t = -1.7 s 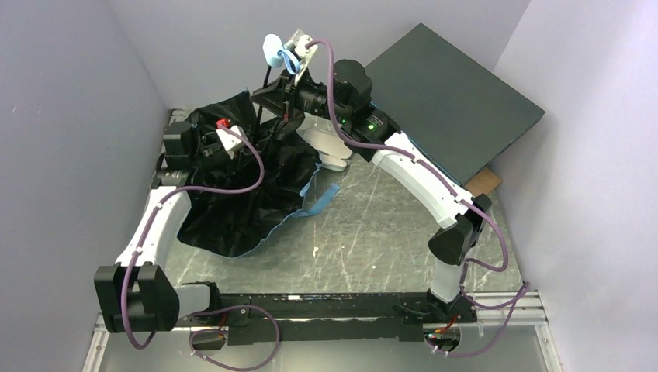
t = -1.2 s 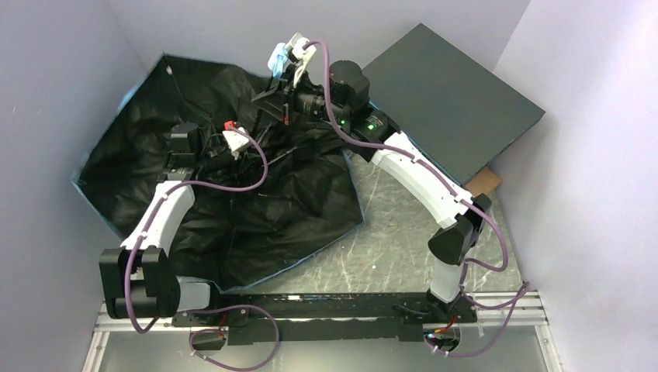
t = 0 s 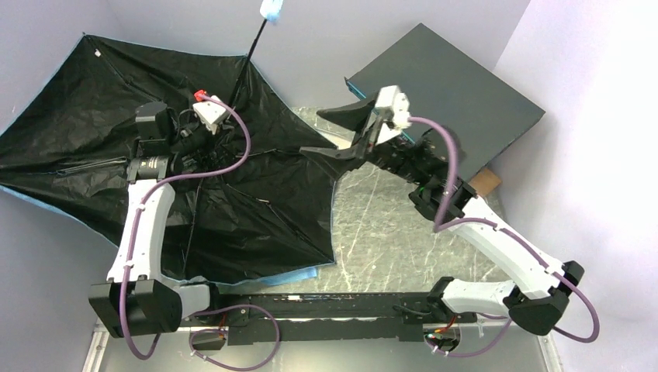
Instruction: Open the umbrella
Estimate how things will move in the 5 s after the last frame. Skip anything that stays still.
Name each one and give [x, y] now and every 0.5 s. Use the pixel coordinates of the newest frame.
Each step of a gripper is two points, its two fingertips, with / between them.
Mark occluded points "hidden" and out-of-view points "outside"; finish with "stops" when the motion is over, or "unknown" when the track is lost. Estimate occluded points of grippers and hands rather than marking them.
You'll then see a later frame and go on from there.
light blue umbrella with black lining: [173, 163] [152, 127] [132, 90] [134, 106] [138, 119] [138, 111] [148, 117] [155, 122] [171, 129] [171, 134] [161, 131]
robot's left gripper: [232, 125]/[233, 126] [242, 106]/[242, 107] [234, 90]/[234, 91] [232, 91]/[232, 91] [217, 90]/[217, 91] [199, 76]/[198, 79] [197, 58]/[196, 62] [192, 67]/[192, 79] [241, 111]/[239, 124] [204, 106]/[204, 118] [200, 100]/[201, 112]
robot's right gripper: [302, 146]/[317, 112] [332, 136]/[353, 115] [333, 119]/[347, 90] [300, 187]/[308, 161] [323, 195]/[325, 191] [325, 193]/[325, 192] [328, 191]/[329, 190] [327, 195]/[328, 194] [332, 210]/[332, 209] [322, 198]/[322, 197] [319, 190]/[320, 189]

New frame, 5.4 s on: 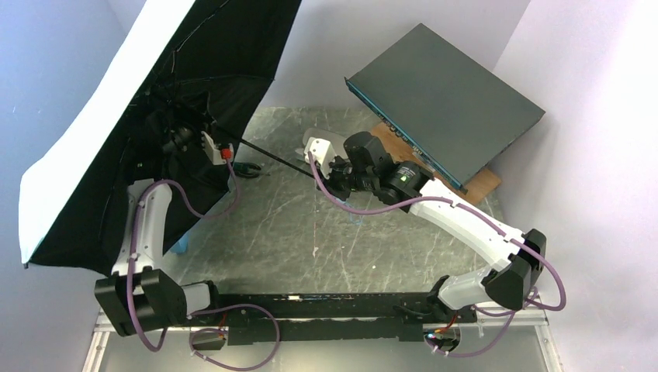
light blue umbrella with black lining: [152, 125] [150, 115] [140, 119] [162, 125] [160, 128] [156, 130] [153, 121] [155, 111] [167, 95] [195, 70] [220, 130]
robot's left gripper: [202, 92]/[203, 104] [203, 79]/[204, 91] [199, 82]/[200, 94] [199, 80]/[198, 91] [205, 85]/[205, 96] [209, 87]/[210, 98] [221, 99]/[221, 118] [214, 97]/[214, 108] [203, 66]/[208, 93] [201, 99]/[212, 129] [211, 189]/[227, 217]
robot's right gripper: [322, 188]/[322, 187] [321, 181]/[322, 180] [319, 179]/[320, 178] [322, 213]/[329, 193] [306, 191]/[315, 164] [293, 189]/[293, 188] [285, 184]/[286, 183] [286, 183]/[287, 183] [286, 170]/[286, 170] [261, 158]/[261, 158] [267, 183]/[275, 177]

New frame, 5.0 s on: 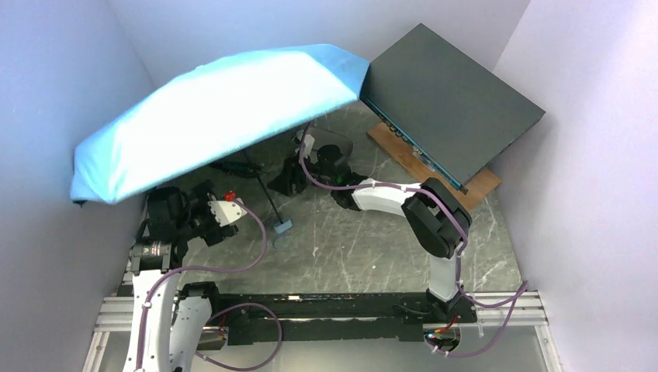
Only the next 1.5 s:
robot's left gripper: [211, 192]/[227, 221] [198, 233]/[220, 256] [188, 221]/[215, 238] [175, 224]/[205, 237]
robot's right gripper: [268, 185]/[277, 178] [299, 197]/[314, 175] [362, 204]/[384, 179] [409, 221]/[438, 199]

